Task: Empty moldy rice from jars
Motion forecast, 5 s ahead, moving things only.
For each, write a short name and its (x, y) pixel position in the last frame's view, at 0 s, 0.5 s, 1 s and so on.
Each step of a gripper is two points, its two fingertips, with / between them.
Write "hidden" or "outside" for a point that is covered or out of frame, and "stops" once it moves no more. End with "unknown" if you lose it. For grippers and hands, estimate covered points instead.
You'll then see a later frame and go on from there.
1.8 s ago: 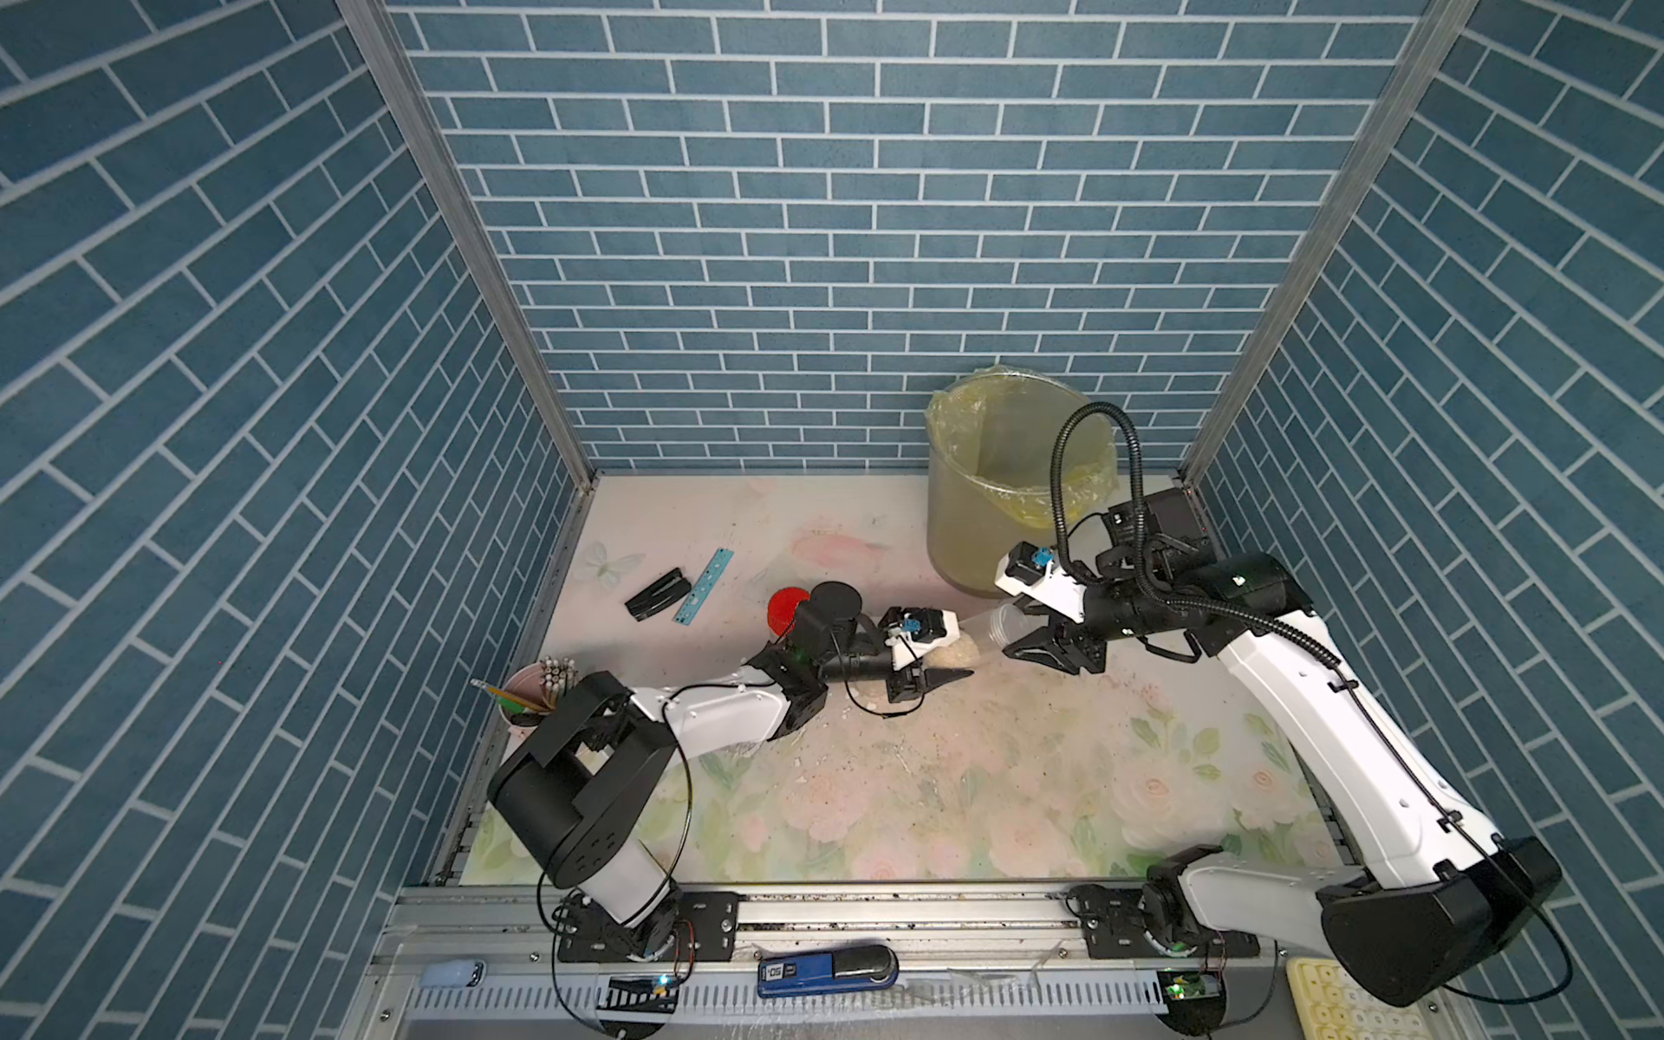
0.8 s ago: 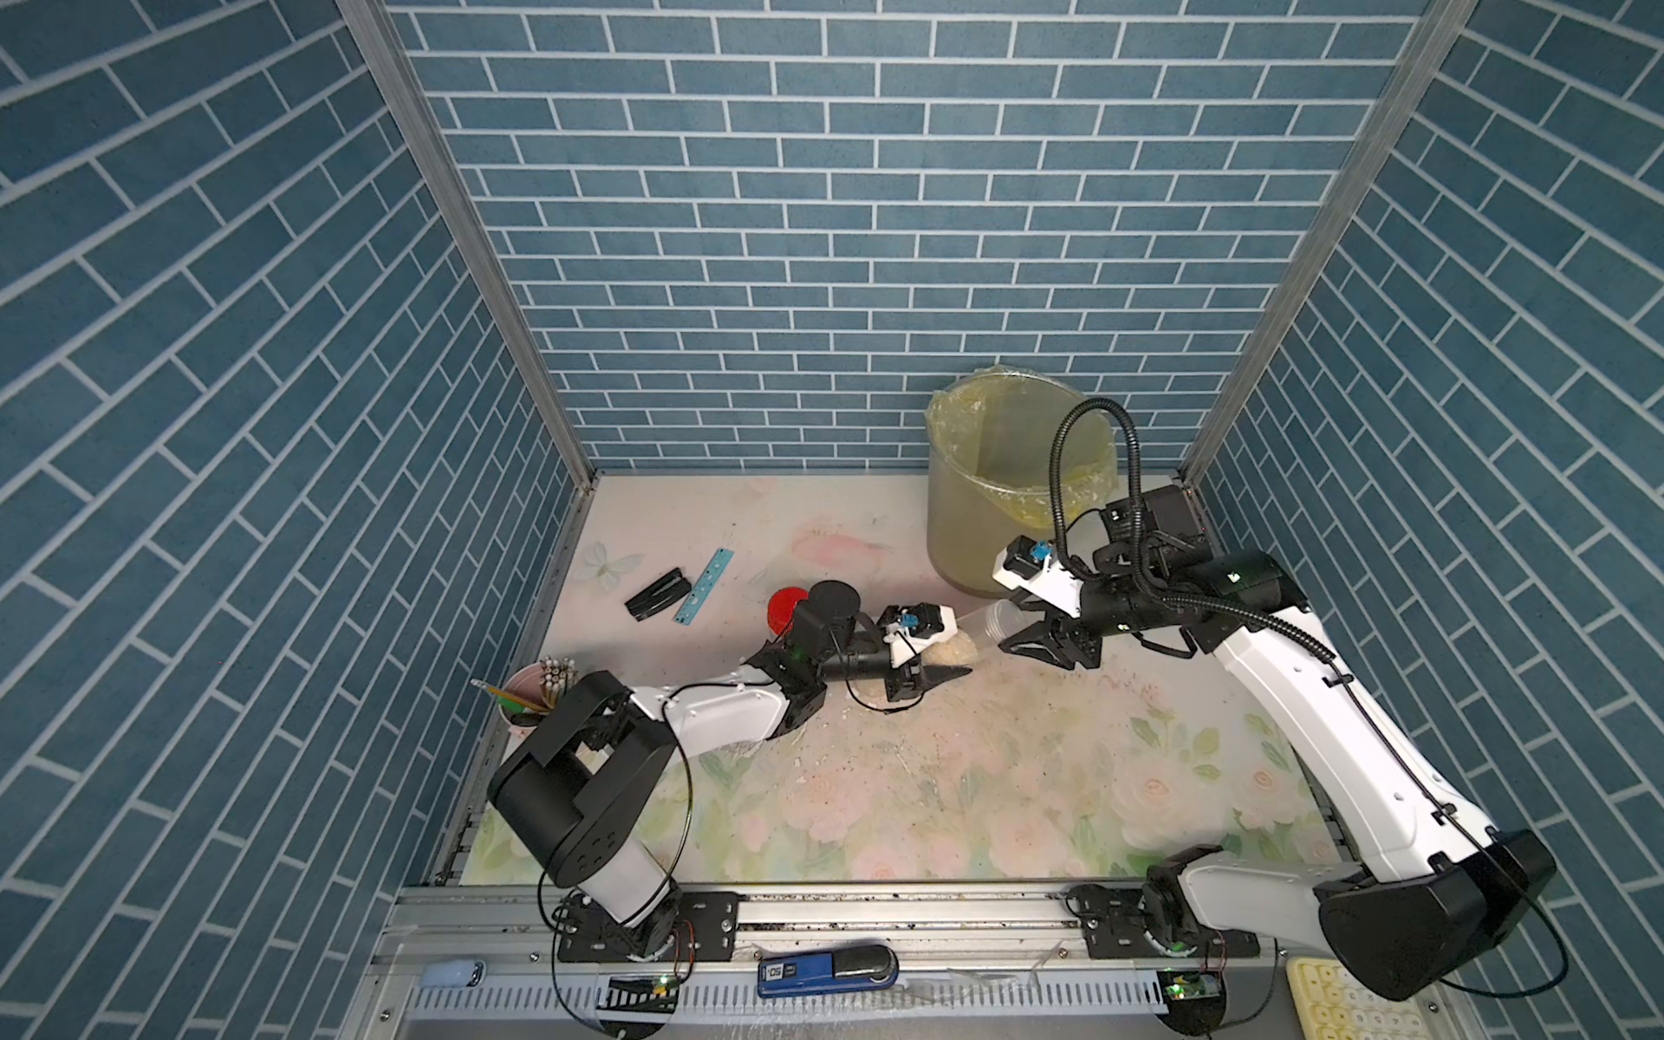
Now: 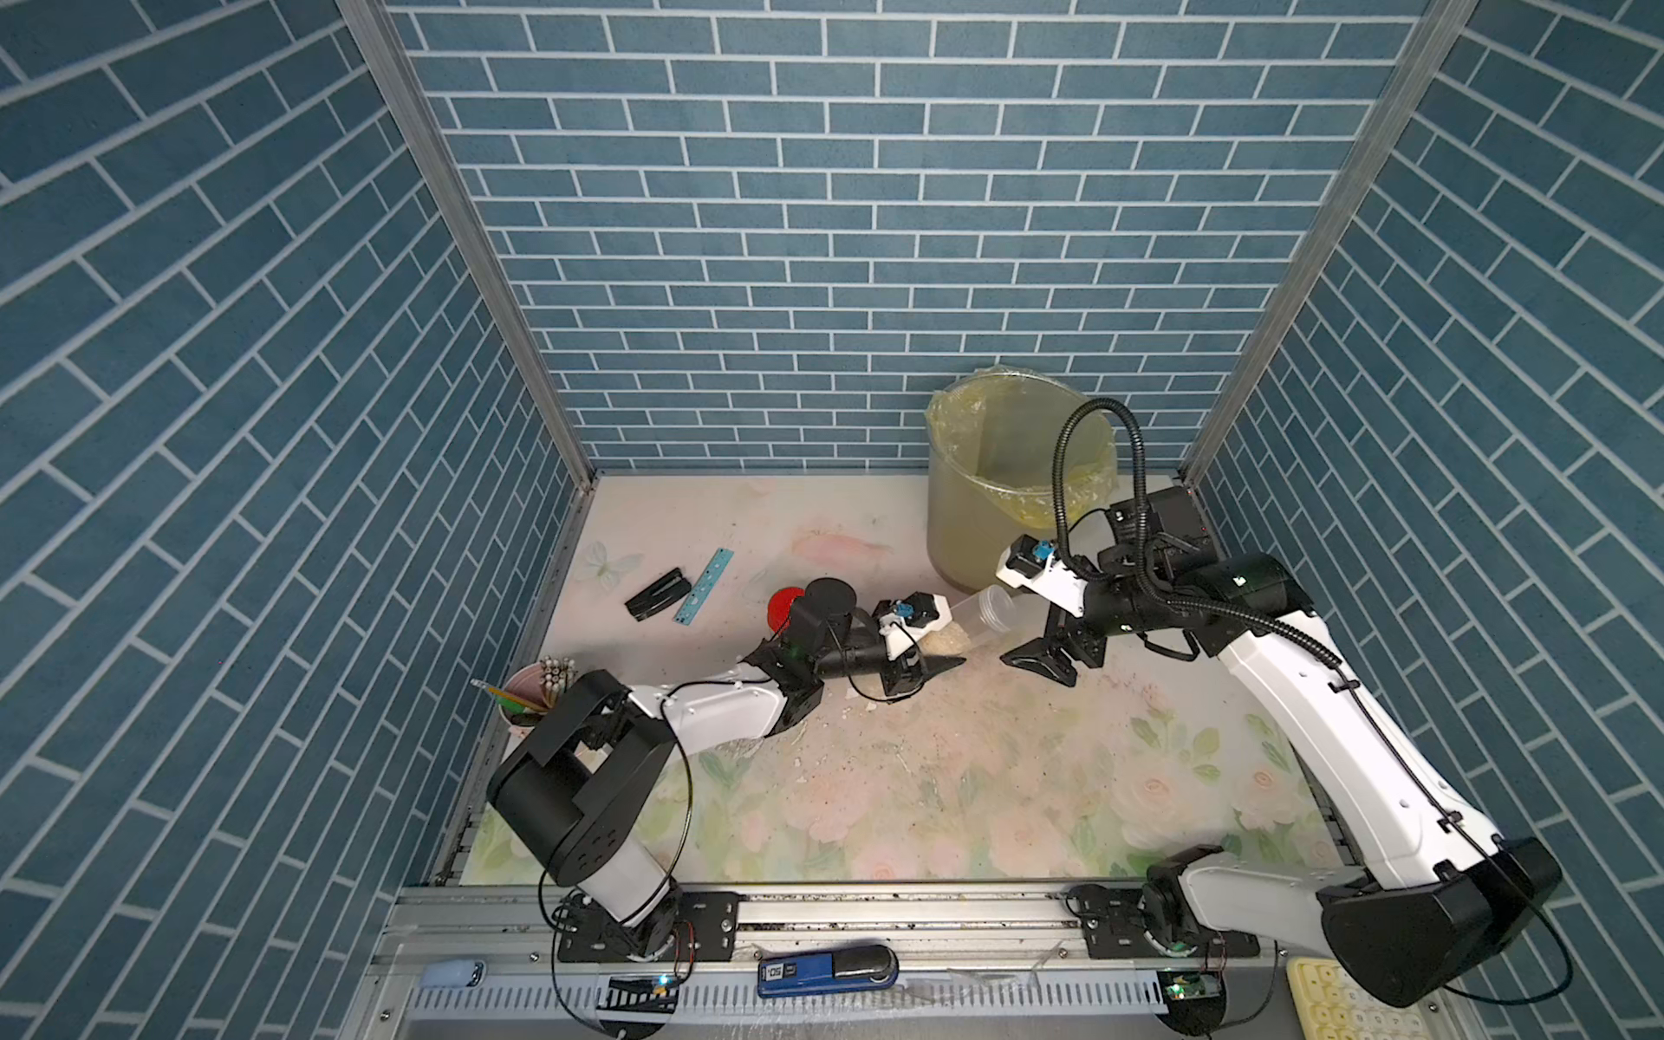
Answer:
robot's right gripper: (1005, 658)/(1021, 590) (1003, 625)/(1039, 582) (1006, 584)/(1048, 611) (988, 586)/(1027, 621) (984, 590)/(1022, 623) (981, 596)/(1014, 623) (983, 600)/(1010, 617) (983, 605)/(1010, 608) (990, 612)/(1011, 595) (997, 624)/(1011, 596) (1004, 636)/(1013, 603)

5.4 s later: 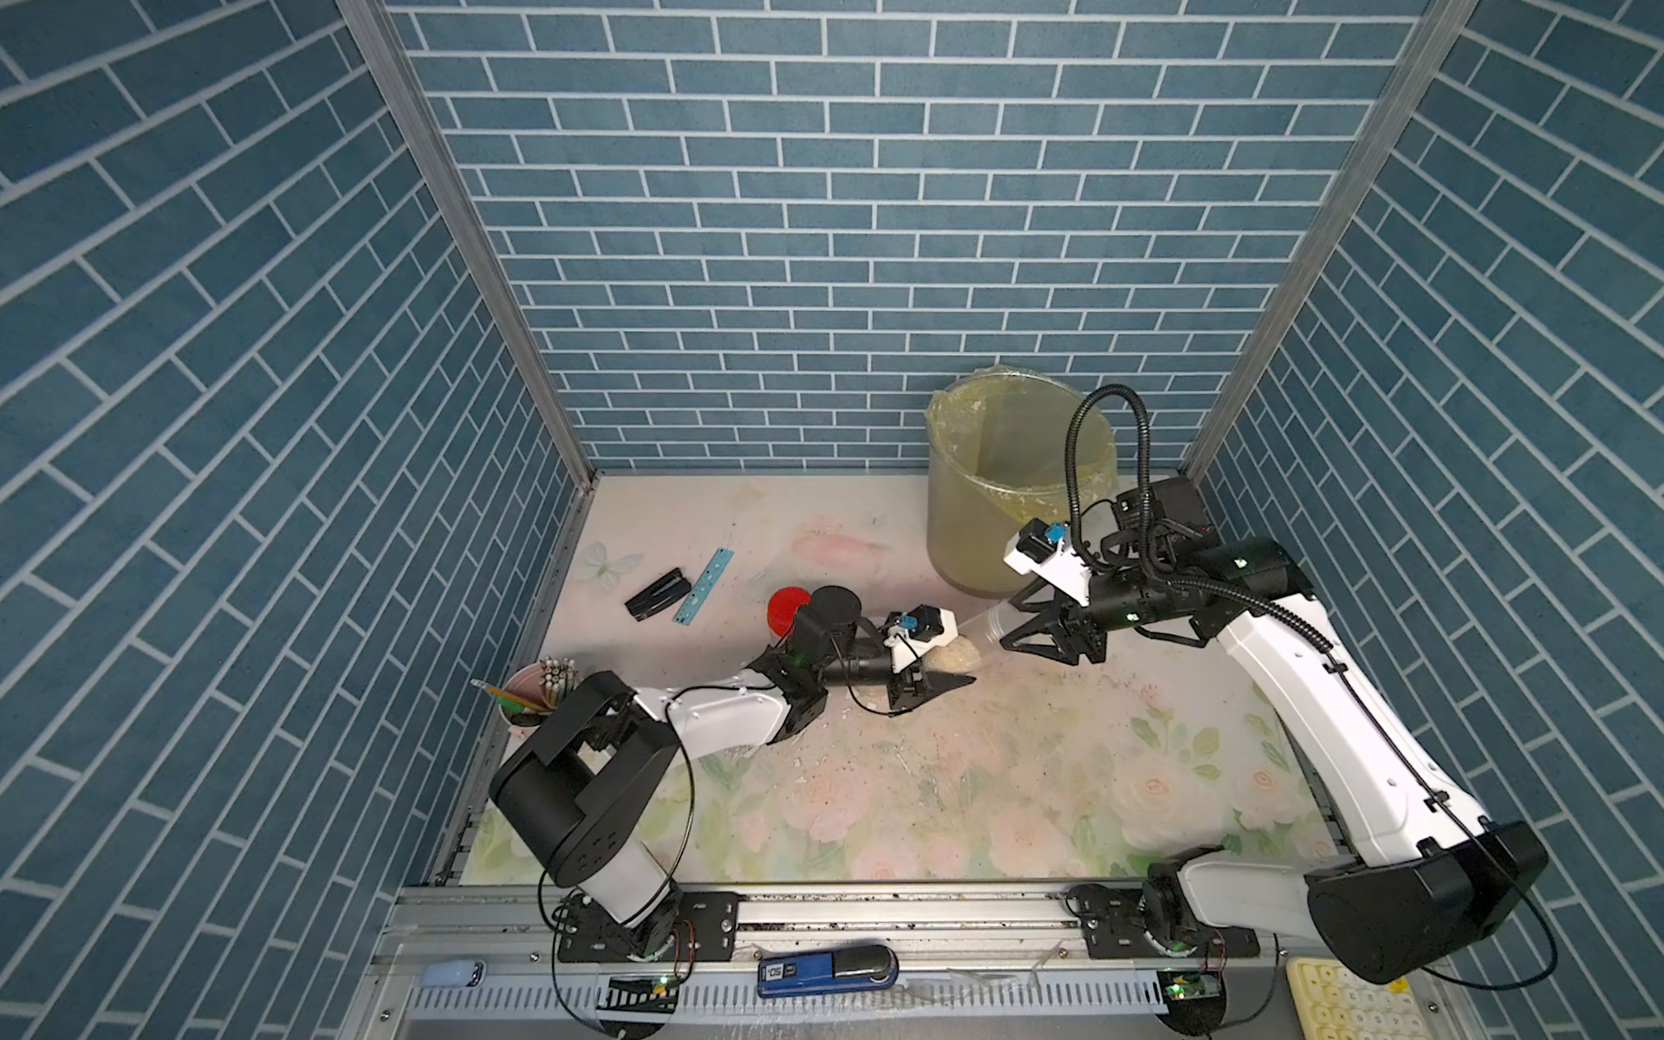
clear round jar lid: (1017, 621) (1021, 628) (1025, 629) (1023, 623) (1026, 626) (1035, 636) (1054, 643) (1082, 669) (1108, 695) (1110, 705) (1113, 712)
robot's right gripper: (1005, 641)/(1011, 608) (1009, 654)/(1014, 620) (1017, 652)/(1024, 617) (1014, 649)/(1023, 617) (1011, 646)/(1023, 618) (1028, 664)/(1037, 631) (1041, 661)/(1059, 638) (1075, 649)/(1103, 650) (1099, 695)/(1127, 706) (1104, 706)/(1130, 716) (1100, 711)/(1130, 725)

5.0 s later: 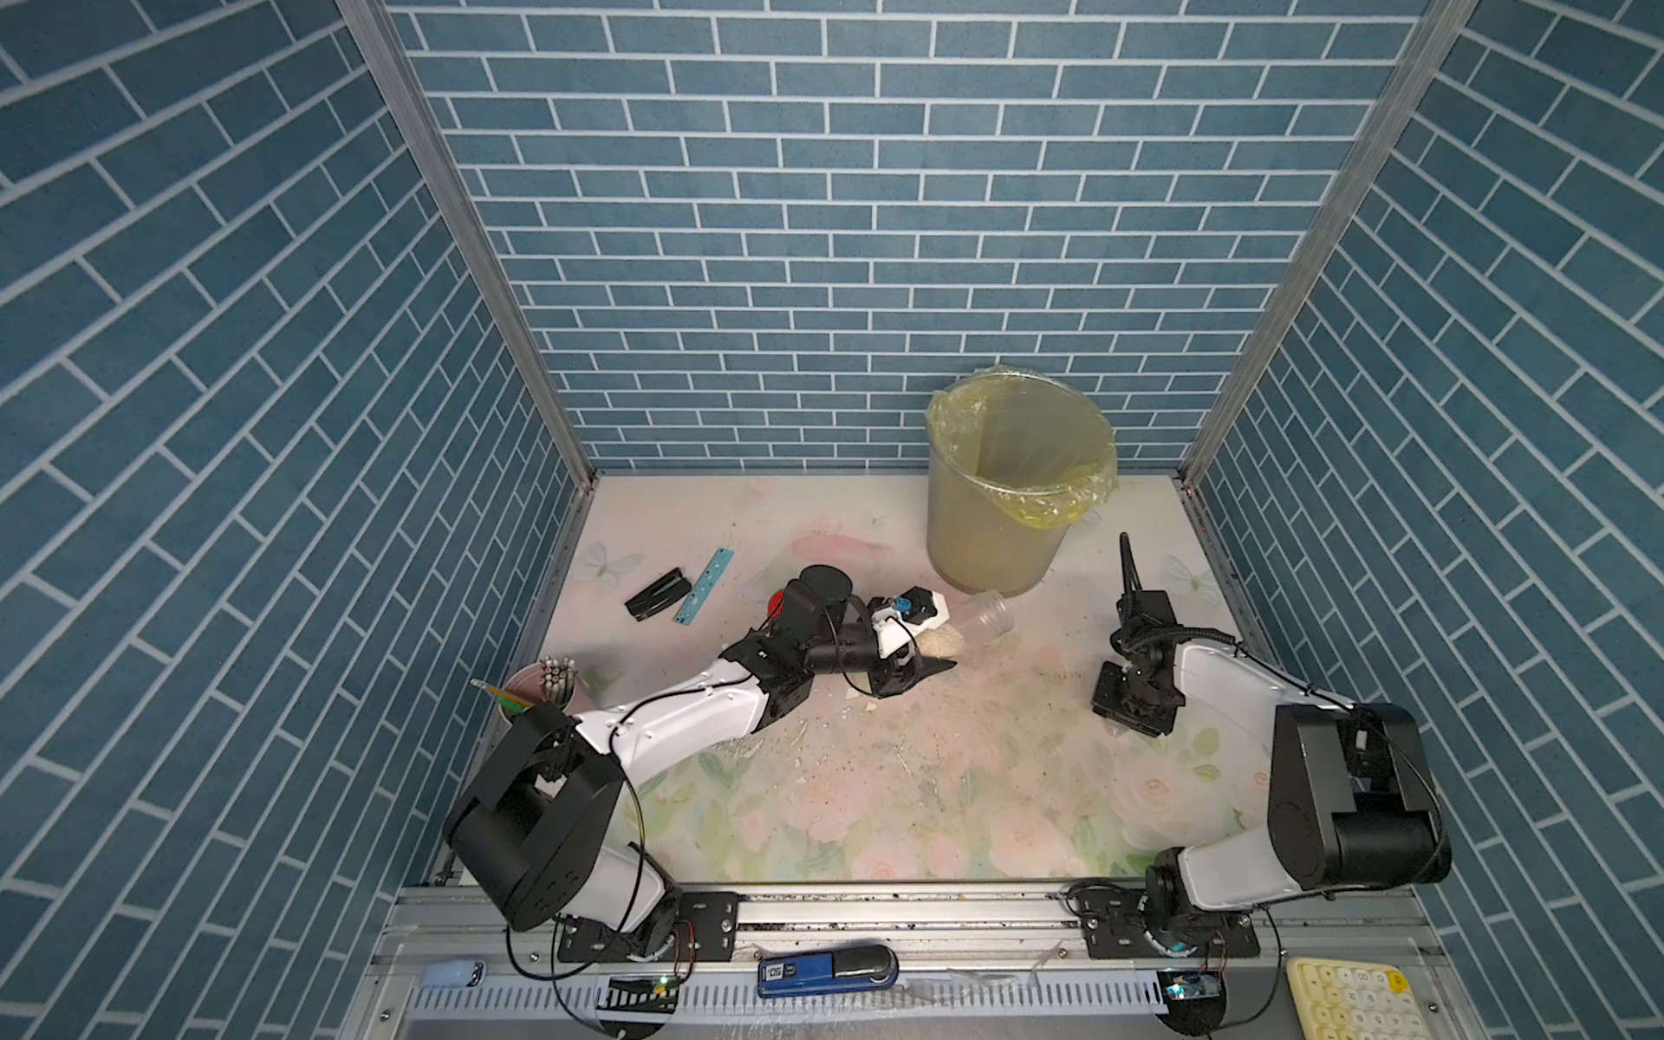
clear plastic rice jar: (967, 627) (967, 627) (971, 611) (996, 542) (1013, 477) (1006, 460) (1004, 454) (1000, 448) (1001, 429) (1004, 411) (1004, 406)
robot's left gripper: (943, 626)/(954, 664) (943, 626)/(953, 664) (945, 613)/(958, 650) (968, 556)/(985, 592) (983, 479)/(1002, 512) (988, 457)/(1007, 489) (986, 455)/(1006, 486) (977, 425)/(1015, 482) (953, 415)/(1001, 467) (944, 397)/(1001, 421) (942, 430)/(994, 422)
robot's right gripper: (1101, 712)/(1129, 724) (1090, 702)/(1154, 731) (1090, 625)/(1140, 647) (982, 581)/(1027, 584) (1007, 464)/(1052, 482) (1001, 426)/(1032, 448) (1002, 425)/(1019, 439) (999, 419)/(1014, 438) (1020, 392)/(1022, 420) (1029, 380)/(1024, 412) (1027, 379)/(1020, 412)

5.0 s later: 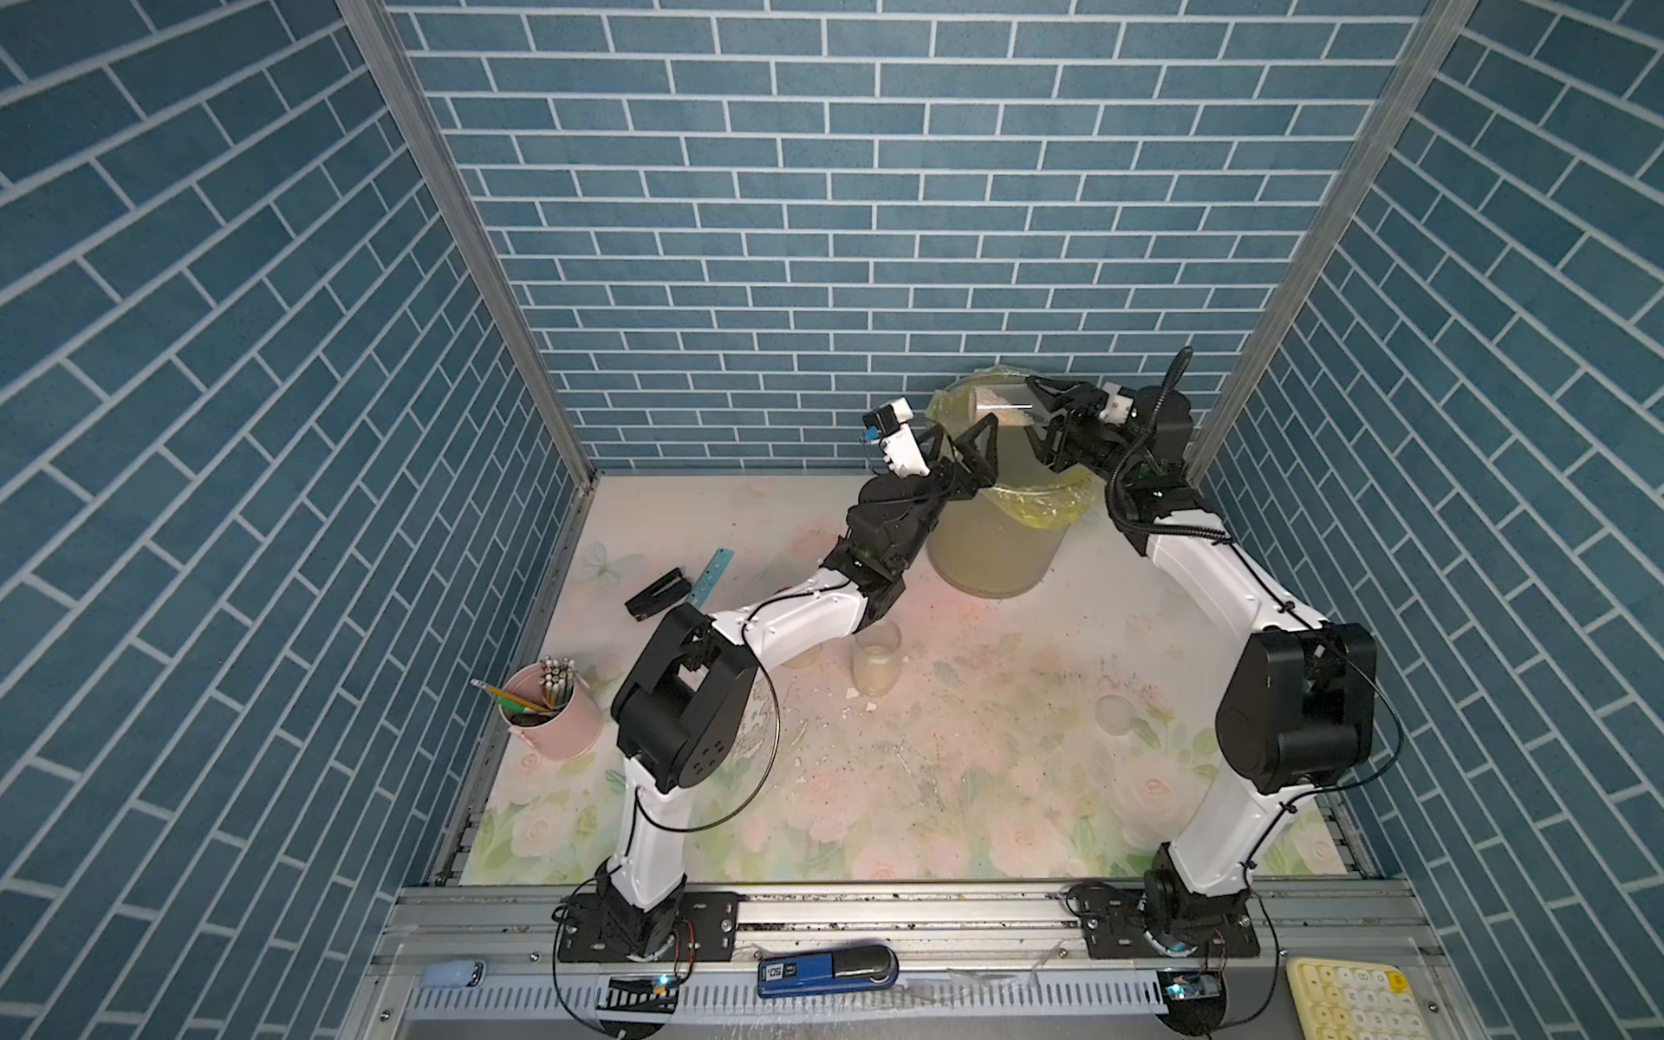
robot's left gripper: (942, 427)/(993, 418) (952, 424)/(998, 398) (955, 409)/(997, 381) (958, 408)/(997, 377) (953, 420)/(991, 382) (949, 422)/(988, 382) (958, 404)/(995, 367) (975, 402)/(999, 378) (979, 400)/(1001, 377) (954, 406)/(979, 386) (963, 389)/(993, 372)
robot's right gripper: (1026, 379)/(1019, 411) (1017, 380)/(1009, 413) (1017, 382)/(1008, 414) (1020, 373)/(1009, 405) (1012, 376)/(1001, 408) (1007, 378)/(997, 410) (1006, 381)/(994, 413) (1005, 382)/(992, 415) (1012, 382)/(997, 416) (1019, 395)/(1009, 450) (1060, 385)/(1066, 436)

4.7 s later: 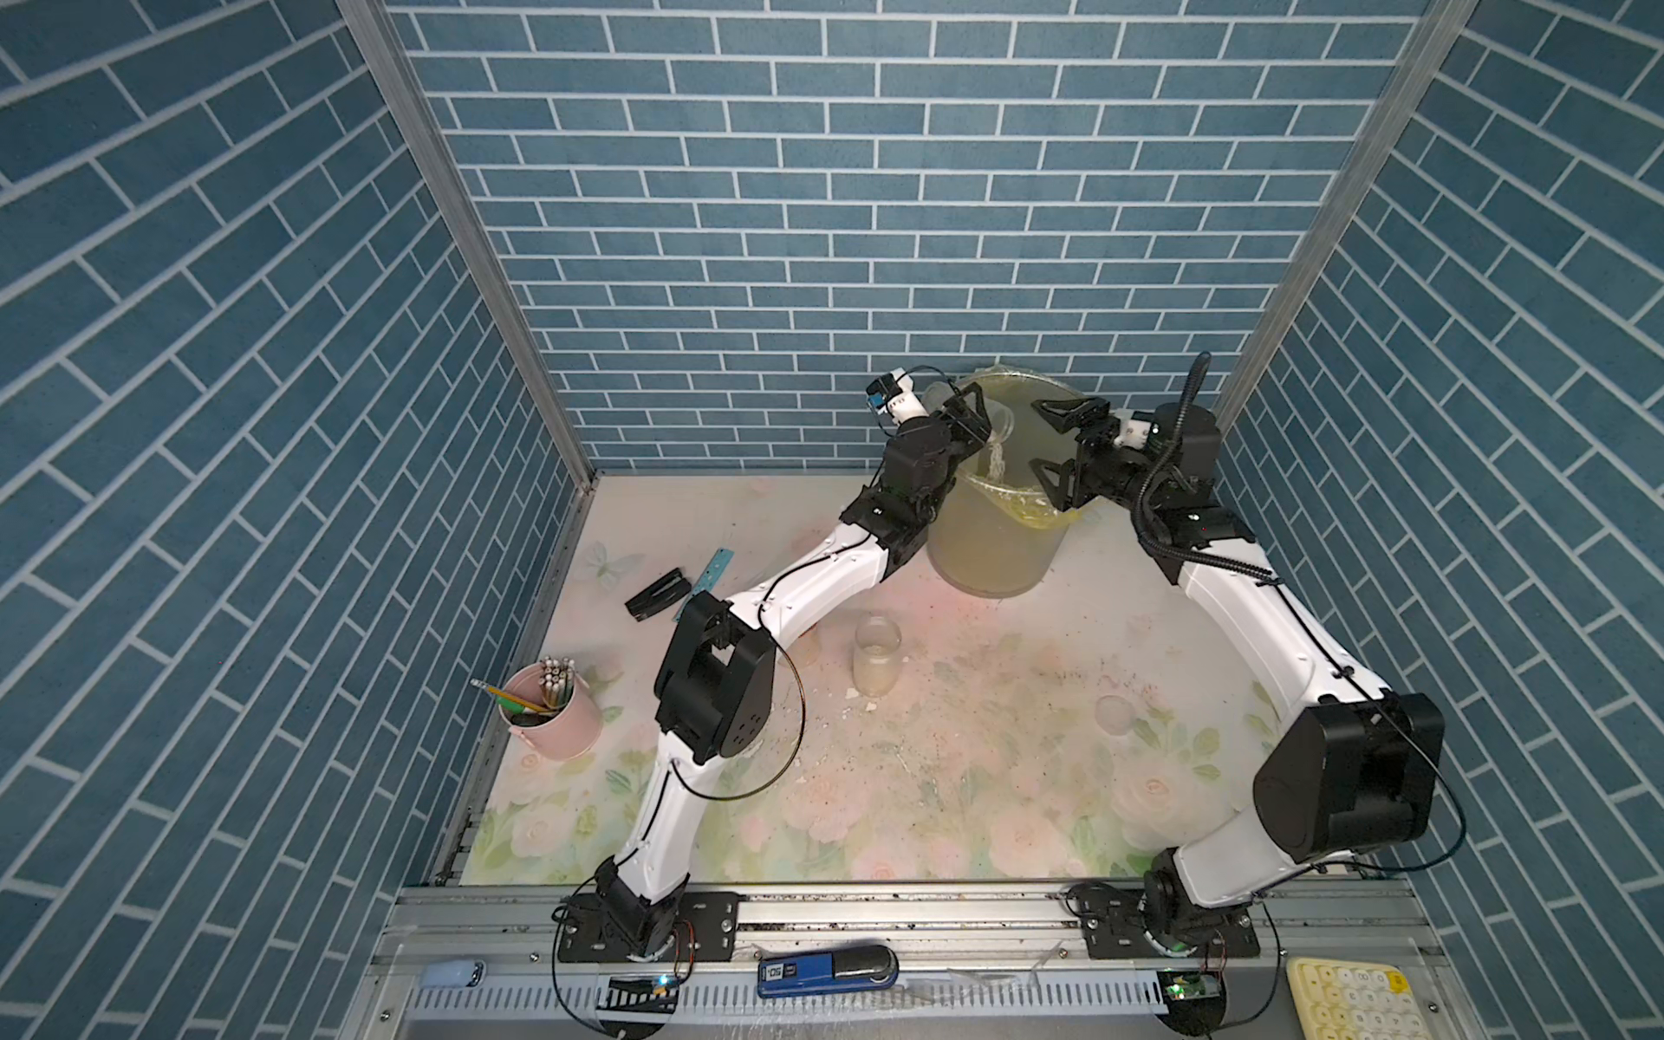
clear plastic rice jar: (983, 416) (1001, 430) (1020, 444) (1034, 455) (1032, 455) (1031, 441) (1015, 426) (939, 412) (894, 426) (893, 463) (890, 470)
robot's left gripper: (950, 404)/(977, 385) (974, 374)/(1008, 361) (1001, 409)/(1037, 416) (1013, 422)/(1047, 438) (1006, 416)/(1038, 437) (1014, 398)/(1046, 422) (1004, 383)/(1037, 407) (953, 370)/(994, 384) (863, 424)/(896, 412) (846, 462)/(868, 444) (844, 464)/(860, 445)
robot's right gripper: (1035, 403)/(1032, 458) (1066, 392)/(1088, 433) (1091, 482)/(1134, 511) (1097, 487)/(1143, 517) (1101, 485)/(1150, 517) (1100, 479)/(1149, 510) (1112, 473)/(1163, 505) (1084, 465)/(1105, 503) (994, 449)/(996, 490) (931, 466)/(932, 510) (904, 467)/(902, 512)

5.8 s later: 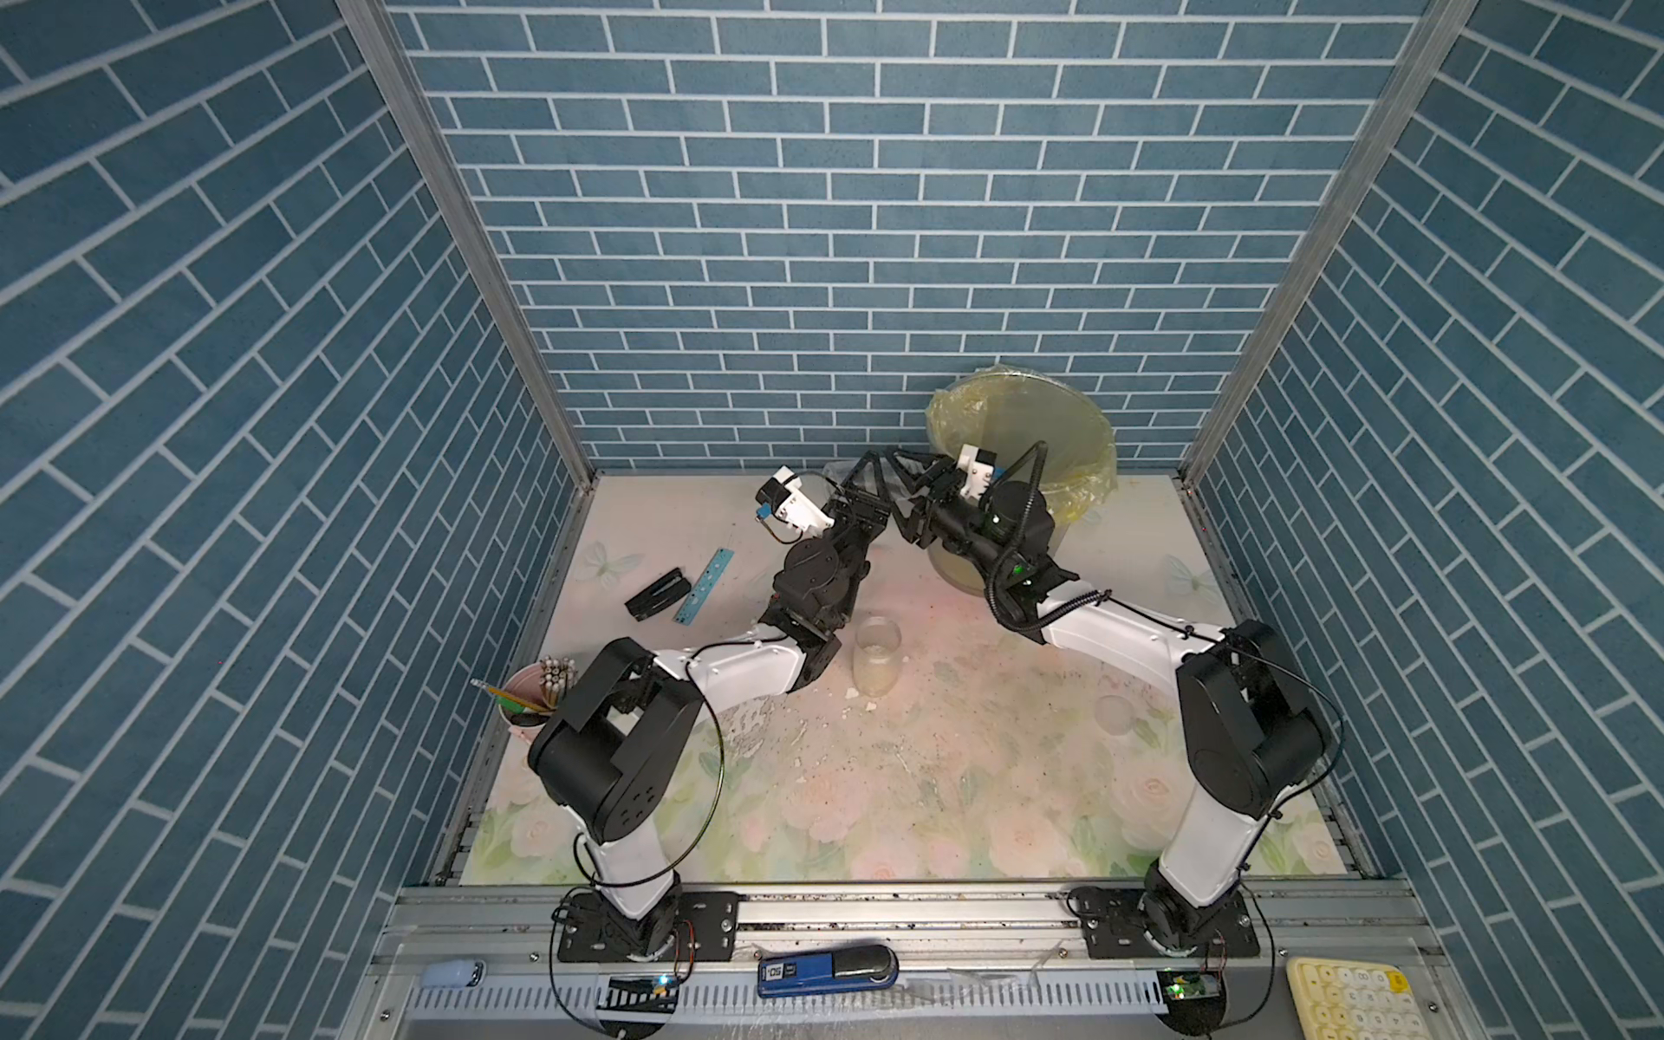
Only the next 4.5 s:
clear plastic rice jar: (884, 481) (884, 478) (884, 479) (915, 480) (1042, 568) hidden hidden hidden hidden hidden
robot's left gripper: (858, 471)/(872, 454) (859, 464)/(870, 447) (860, 476)/(886, 450) (825, 487)/(861, 465) (760, 528)/(827, 516) (743, 561)/(812, 551) (735, 576)/(805, 564) stops
robot's right gripper: (885, 451)/(879, 485) (878, 440)/(873, 467) (871, 447)/(874, 472) (904, 429)/(918, 450) (1069, 502)/(1099, 517) (1114, 633)/(1154, 645) (1123, 623)/(1160, 638) (1123, 630)/(1157, 648) (1122, 632)/(1155, 650) (1112, 618)/(1173, 653)

